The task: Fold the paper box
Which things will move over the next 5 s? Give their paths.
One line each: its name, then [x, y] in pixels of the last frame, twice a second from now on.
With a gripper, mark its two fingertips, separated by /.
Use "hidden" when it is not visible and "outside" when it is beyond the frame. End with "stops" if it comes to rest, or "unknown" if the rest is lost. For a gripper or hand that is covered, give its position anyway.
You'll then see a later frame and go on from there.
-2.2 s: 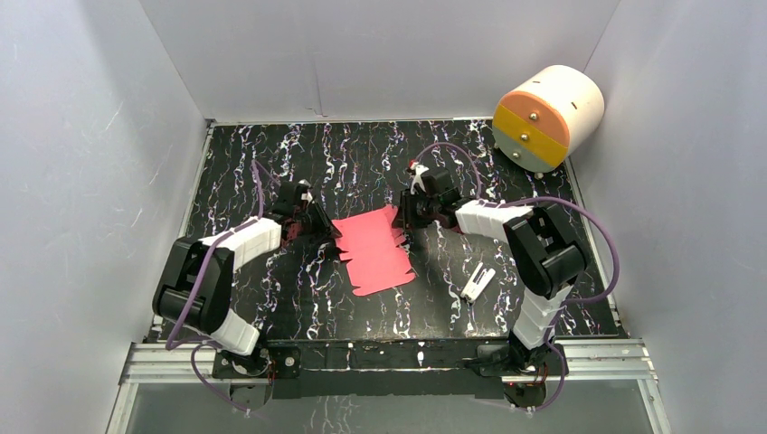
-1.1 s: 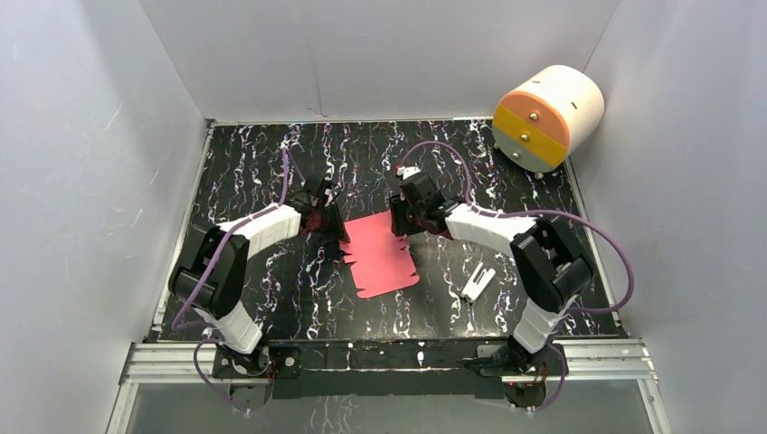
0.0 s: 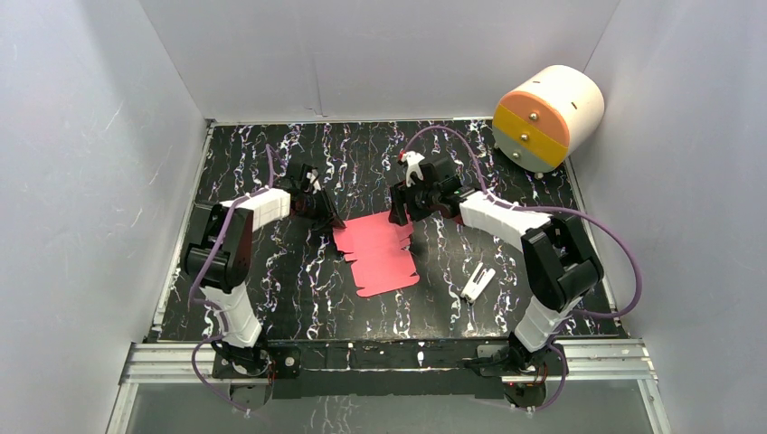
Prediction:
robot's left gripper: [338, 229]/[344, 226] [342, 221]/[346, 218] [344, 219]/[346, 218] [345, 205]/[347, 205] [349, 205]/[350, 205] [349, 206]/[350, 206] [333, 205]/[344, 202] [349, 258]/[356, 255] [354, 263]/[359, 261] [359, 265]/[362, 264] [364, 252]/[366, 251]
robot's right gripper: [390, 218]/[407, 211] [387, 219]/[403, 211] [382, 216]/[395, 205] [379, 211]/[387, 200] [377, 214]/[380, 208] [378, 215]/[378, 215] [384, 222]/[384, 222] [382, 229]/[382, 229] [379, 229]/[379, 229] [378, 219]/[378, 219] [377, 222]/[377, 222]

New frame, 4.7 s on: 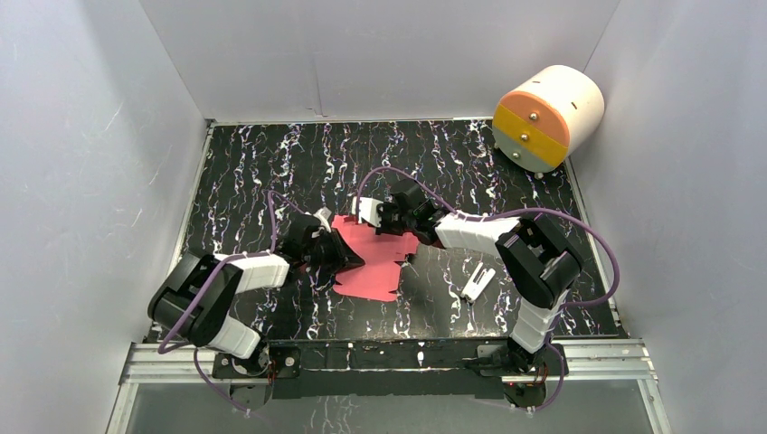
robot's left gripper: [362, 262]/[364, 260] [364, 252]/[366, 251] [363, 252]/[365, 251] [364, 252]/[366, 251] [356, 252]/[359, 250] [357, 260]/[360, 258] [361, 258]/[363, 256] [358, 255]/[361, 253] [326, 238]/[333, 232] [321, 223]/[333, 215] [326, 231]/[340, 223]
robot's right gripper: [378, 220]/[378, 220] [377, 223]/[377, 223] [373, 226]/[373, 226] [374, 233]/[374, 233] [374, 224]/[374, 224] [370, 227]/[370, 227] [372, 237]/[372, 237] [374, 231]/[374, 231] stops

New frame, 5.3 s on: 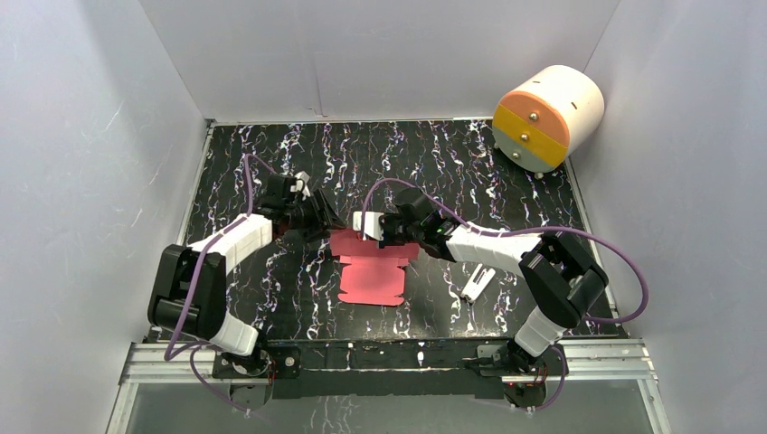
robot's left gripper: [331, 234]/[345, 226] [335, 236]/[349, 230] [335, 230]/[350, 225] [320, 232]/[335, 225] [320, 250]/[335, 242] [332, 256]/[345, 248] [338, 254]/[347, 248] [346, 251]/[351, 248] [349, 251]/[354, 249] [342, 243]/[349, 240] [319, 233]/[328, 229]

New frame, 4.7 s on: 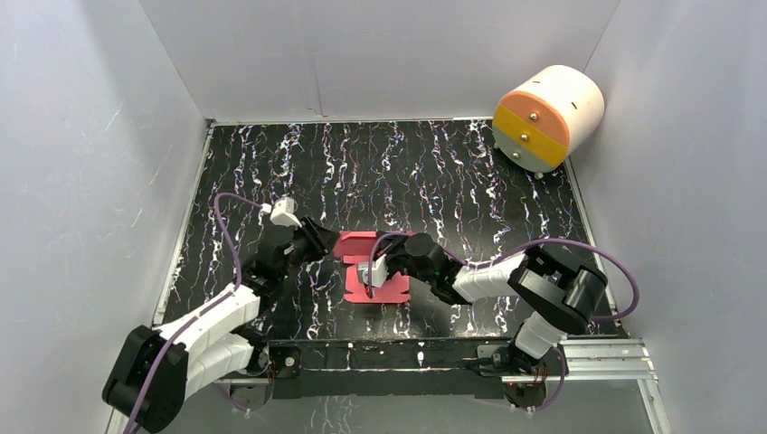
pink paper box: [376, 265] [376, 265] [376, 265] [378, 265] [379, 260] [378, 252] stops
robot's left gripper: [330, 235]/[337, 232] [321, 237]/[330, 235] [326, 240]/[335, 239] [336, 243]/[339, 243] [339, 240]/[340, 240] [336, 239]/[337, 240] [340, 241]/[341, 241] [350, 246]/[351, 246] [359, 247]/[360, 248] [356, 249]/[364, 252] [338, 232]/[352, 237]
robot's right gripper: [377, 233]/[377, 233] [377, 233]/[377, 233] [378, 234]/[378, 234] [379, 234]/[379, 234] [376, 227]/[376, 227] [372, 220]/[372, 220] [369, 217]/[369, 217] [372, 220]/[372, 220] [378, 224]/[378, 224] stops

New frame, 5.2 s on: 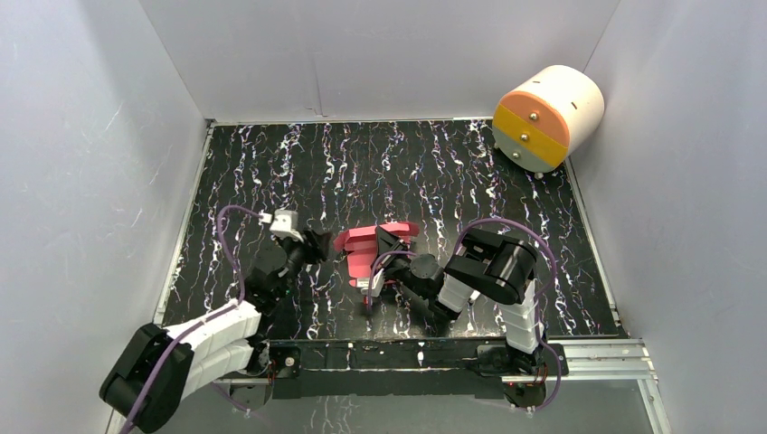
robot's left gripper: [315, 229]/[330, 230] [311, 236]/[324, 235] [330, 237]/[339, 238] [337, 240]/[344, 243] [342, 241]/[348, 244] [345, 239]/[351, 242] [348, 239]/[355, 242] [349, 236]/[352, 237] [348, 229]/[351, 230] [347, 223]/[350, 224] [344, 223]/[347, 223]

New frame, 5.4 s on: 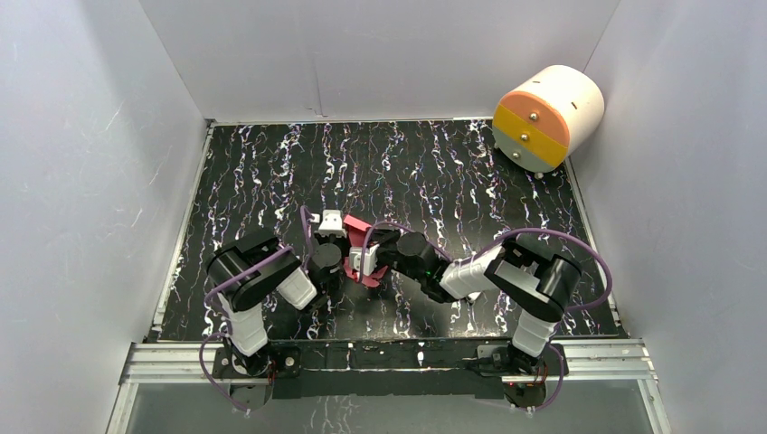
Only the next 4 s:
pink paper box: [366, 251] [365, 250] [364, 249] [363, 248] [362, 249] [361, 248] [358, 245] [354, 245] [350, 245]
robot's left gripper: [342, 222]/[345, 222] [339, 224]/[342, 225] [338, 227]/[340, 228] [339, 227]/[341, 228] [340, 227]/[342, 228] [340, 219]/[342, 220] [340, 217]/[343, 217] [332, 216]/[335, 216] [329, 216]/[331, 215]
robot's right gripper: [366, 231]/[366, 229] [366, 240]/[369, 224] [386, 234]/[396, 212] [385, 237]/[395, 216] [379, 233]/[384, 222] [377, 231]/[378, 229] [375, 233]/[377, 231] [373, 236]/[376, 233] [371, 235]/[371, 235]

